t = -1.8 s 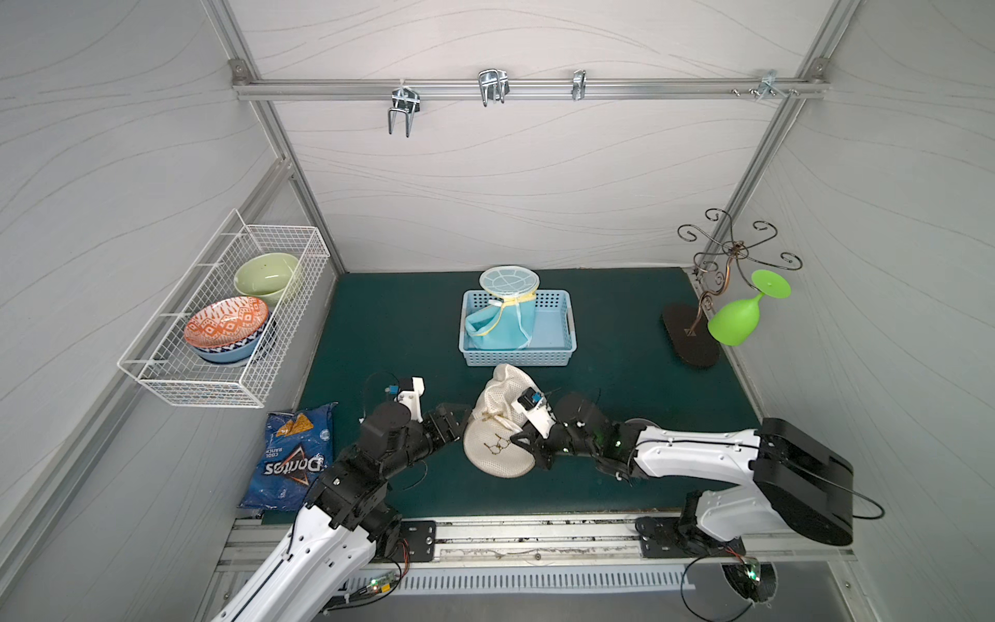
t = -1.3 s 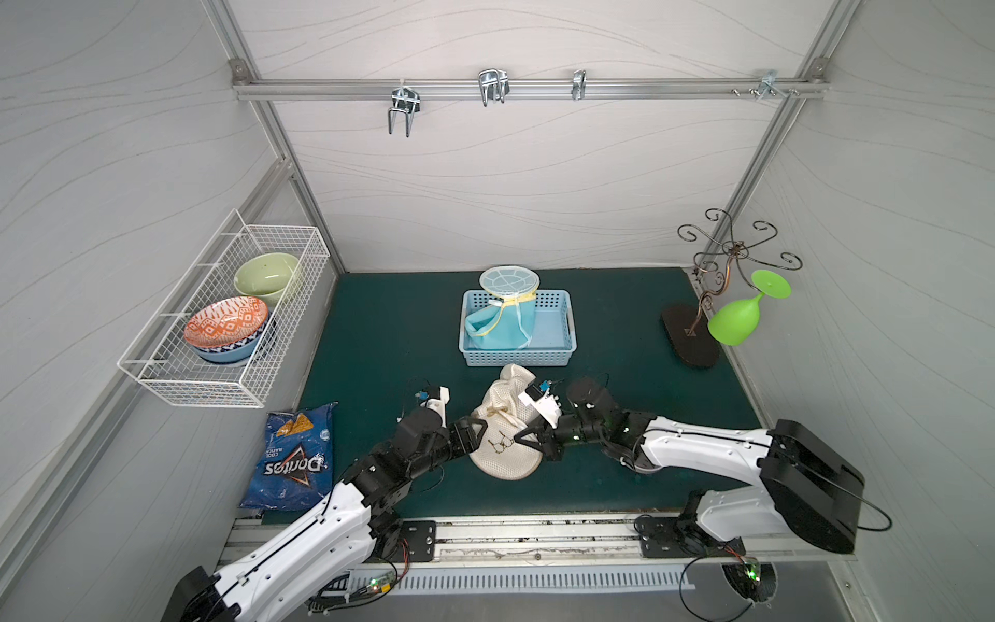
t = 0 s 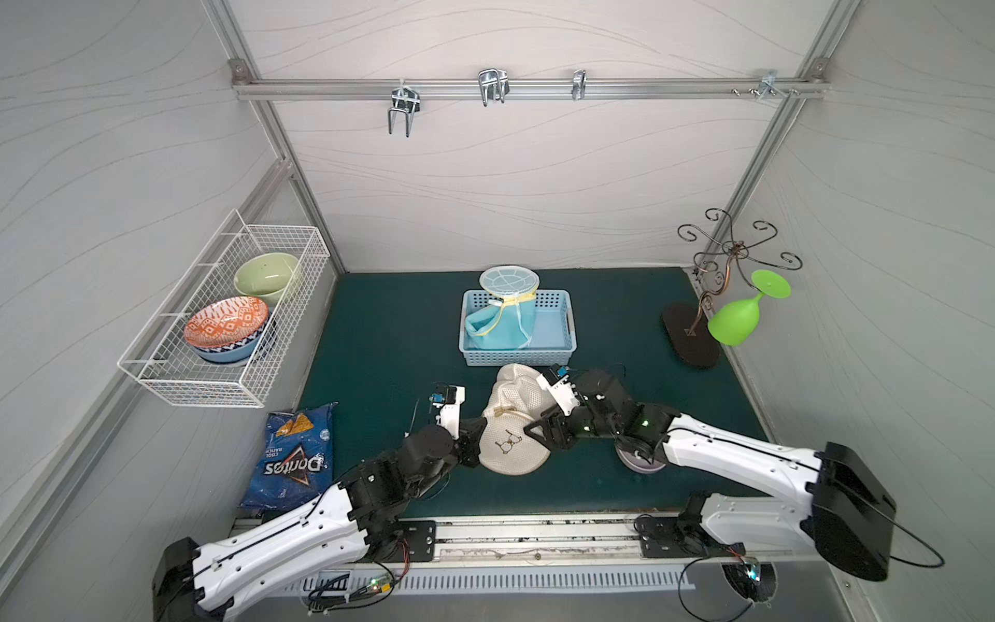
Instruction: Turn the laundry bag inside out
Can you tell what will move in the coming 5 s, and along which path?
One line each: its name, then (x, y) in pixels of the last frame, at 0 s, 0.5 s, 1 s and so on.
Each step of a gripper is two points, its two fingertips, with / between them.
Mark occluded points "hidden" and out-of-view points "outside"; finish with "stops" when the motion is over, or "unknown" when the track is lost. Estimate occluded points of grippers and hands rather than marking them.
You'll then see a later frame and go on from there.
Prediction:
beige mesh laundry bag: (515, 421) (512, 418) (513, 418) (514, 420) (513, 418) (512, 417) (512, 417) (507, 413) (510, 411) (515, 389) (514, 399)
left gripper: (487, 420)/(482, 431) (487, 415)/(483, 427) (488, 415)/(485, 426) (489, 416)/(486, 427) (488, 416)/(485, 426) (487, 415)/(483, 425) (487, 415)/(483, 425) (481, 415)/(478, 424) (482, 420)/(479, 428) (521, 418)/(518, 426) (516, 418)/(513, 427)
right gripper: (524, 429)/(530, 425) (514, 418)/(520, 413) (499, 418)/(505, 412) (497, 412)/(503, 407) (507, 407)/(513, 402) (512, 404)/(516, 400) (508, 403)/(513, 399) (523, 405)/(527, 401) (544, 406)/(547, 401) (532, 389)/(536, 384) (533, 393)/(537, 388)

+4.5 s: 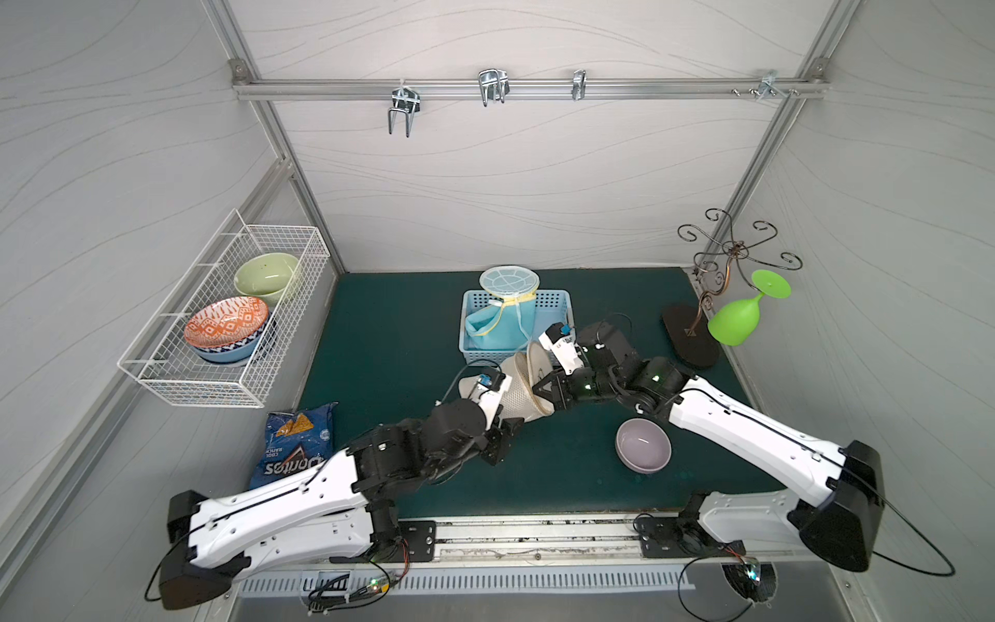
beige mesh laundry bag: (515, 389) (514, 399) (513, 408) (512, 418) (525, 414) (536, 411) (542, 420) (521, 409) (511, 407) (512, 423) (519, 433)
left gripper: (521, 418)/(518, 426) (516, 418)/(513, 427) (510, 418)/(508, 427) (505, 418)/(504, 428) (504, 424)/(501, 430) (520, 425)/(518, 432) (526, 428)/(525, 436) (501, 418)/(499, 425) (492, 415)/(492, 422) (499, 422)/(503, 427) (472, 417)/(487, 428)
right gripper: (532, 389)/(536, 384) (533, 393)/(537, 388) (535, 397)/(538, 392) (536, 401)/(539, 397) (543, 401)/(546, 397) (529, 405)/(532, 400) (526, 413)/(530, 408) (539, 411)/(543, 407) (541, 400)/(544, 396) (536, 402)/(539, 397) (537, 408)/(540, 402)

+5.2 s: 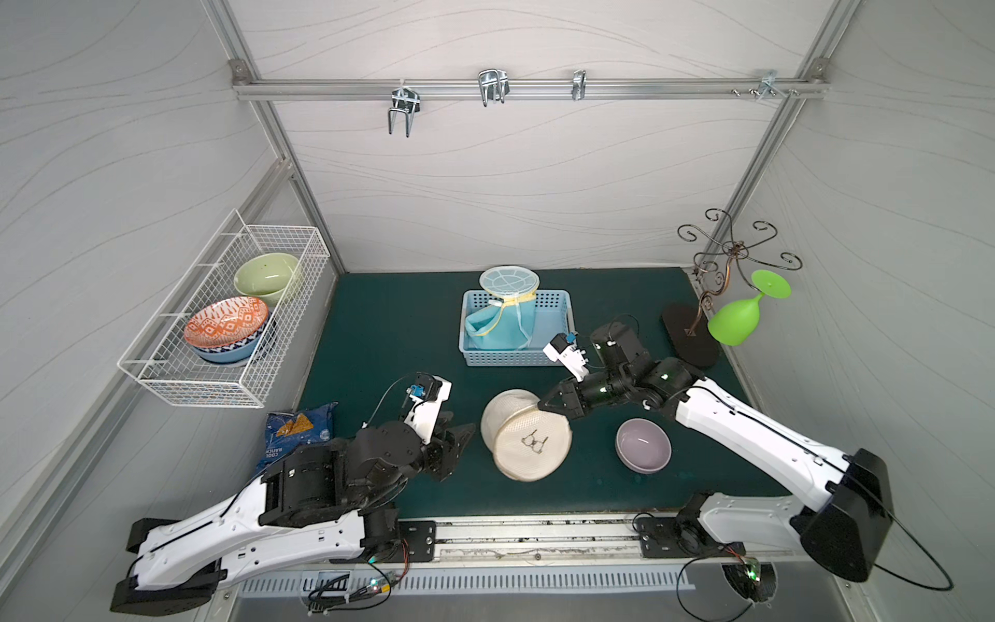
beige mesh laundry bag: (525, 435) (513, 445) (509, 448) (502, 449) (490, 439) (464, 418) (451, 414) stops
left gripper: (454, 414)/(474, 428) (515, 432)/(519, 439) (513, 430)/(518, 436) (503, 429)/(507, 435) (481, 419)/(482, 426) (450, 402)/(453, 419) (434, 398)/(442, 418) (436, 384)/(444, 405) stops
right gripper: (538, 407)/(541, 401) (522, 417)/(525, 412) (510, 421)/(513, 415) (519, 415)/(522, 410) (530, 410)/(534, 404) (541, 386)/(544, 379) (540, 361)/(544, 354) (520, 339)/(525, 329) (494, 323)/(499, 313) (491, 315)/(496, 305) (491, 327)/(496, 317)

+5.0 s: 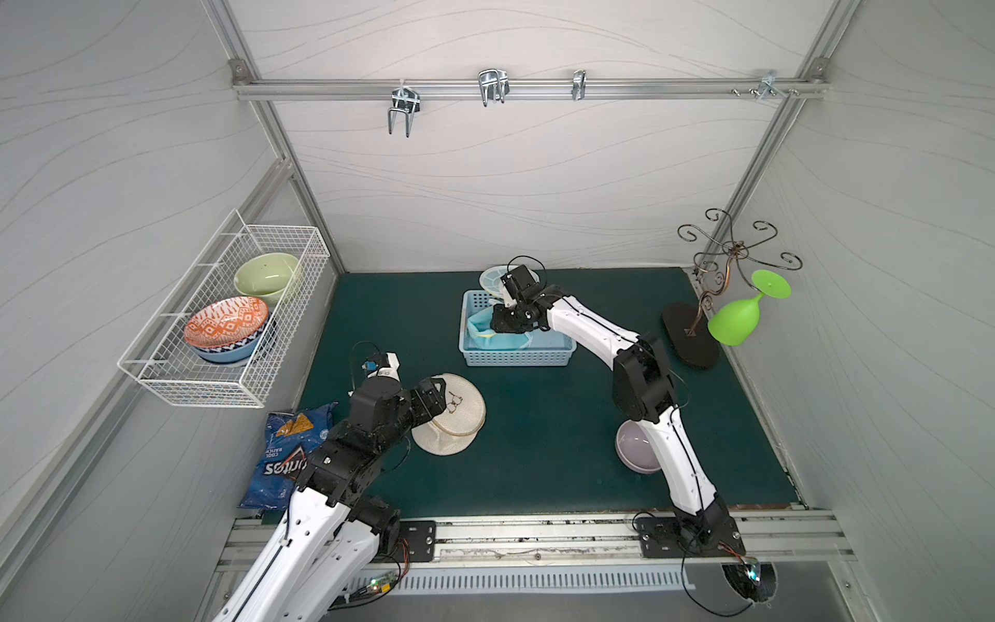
turquoise mesh laundry bag with yellow trim: (504, 311) (510, 314) (522, 297) (535, 397) (540, 415) (529, 409) (519, 408) (512, 407) (517, 406) (509, 401) (519, 401)
left gripper: (441, 379)/(446, 404) (448, 378)/(451, 403) (441, 355)/(446, 381) (484, 384)/(506, 404) (510, 413)/(520, 423) (508, 412)/(512, 421) (507, 410)/(510, 420) (507, 409)/(509, 420) (512, 405)/(513, 416) (494, 395)/(495, 406) (482, 397)/(483, 404)
right gripper: (491, 327)/(496, 317) (516, 302)/(519, 294) (532, 281)/(535, 277) (542, 368)/(545, 364) (543, 396)/(546, 391) (537, 399)/(540, 394) (526, 407)/(531, 402) (521, 417)/(527, 412) (526, 417)/(532, 412) (532, 399)/(537, 395) (539, 397)/(543, 392)

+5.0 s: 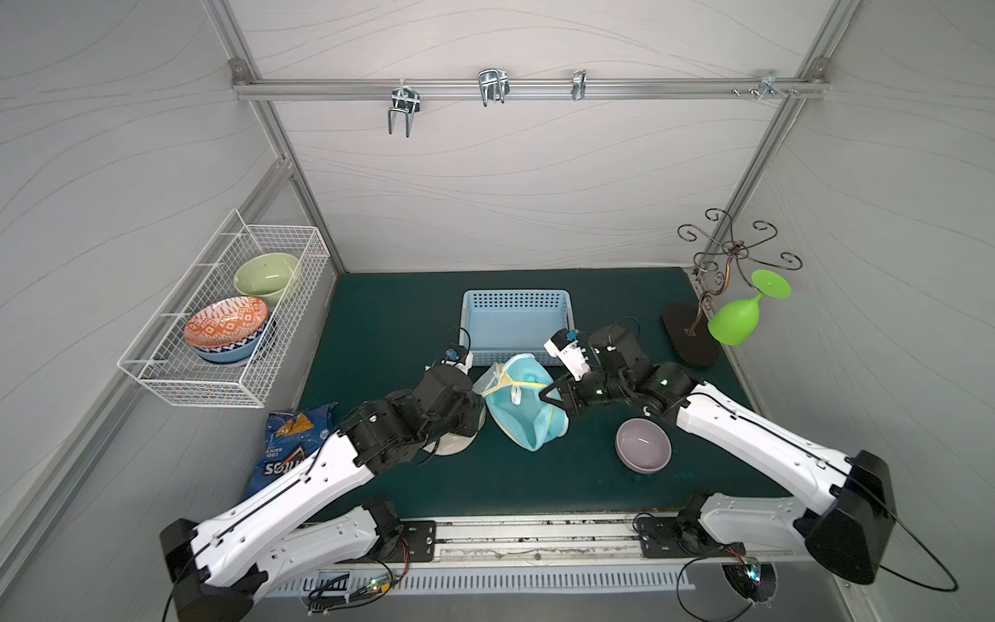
turquoise mesh laundry bag with yellow trim: (519, 401) (520, 428) (522, 441) (513, 458) (510, 459) (514, 443) (511, 445) (516, 460) (525, 442) (520, 441) (512, 450)
left gripper: (482, 397)/(483, 404) (509, 423)/(513, 429) (538, 429)/(538, 438) (538, 435)/(538, 442) (537, 433)/(537, 441) (542, 424)/(542, 434) (526, 419)/(527, 428) (522, 401)/(523, 408) (525, 383)/(524, 398) (516, 393)/(516, 403) (507, 411)/(508, 415)
right gripper: (539, 397)/(543, 392) (538, 410)/(541, 405) (544, 419)/(547, 412) (540, 433)/(544, 427) (538, 433)/(543, 427) (540, 424)/(545, 418) (536, 421)/(541, 415) (536, 433)/(539, 428) (533, 402)/(536, 397) (538, 408)/(541, 403) (536, 430)/(539, 425)

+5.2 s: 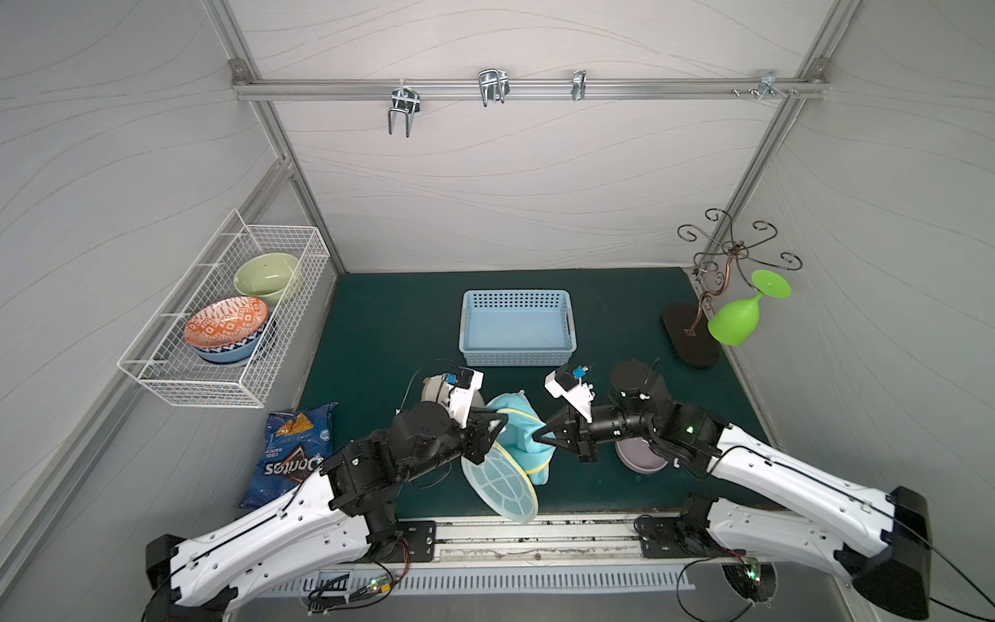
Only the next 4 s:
turquoise mesh laundry bag with yellow trim: (510, 454) (520, 451) (524, 477) (527, 498) (534, 498) (523, 471) (506, 432) stops
left gripper: (505, 415)/(507, 420) (507, 439)/(509, 444) (508, 467)/(511, 472) (518, 474)/(521, 480) (515, 472)/(518, 479) (509, 459)/(512, 466) (502, 436)/(506, 444) (494, 418)/(499, 427) (489, 405)/(495, 416)
right gripper: (532, 437)/(535, 432) (538, 455)/(541, 450) (541, 485)/(546, 487) (543, 492)/(547, 495) (545, 497)/(549, 499) (530, 485)/(535, 484) (512, 454)/(518, 448) (518, 430)/(525, 425) (525, 412)/(531, 408)

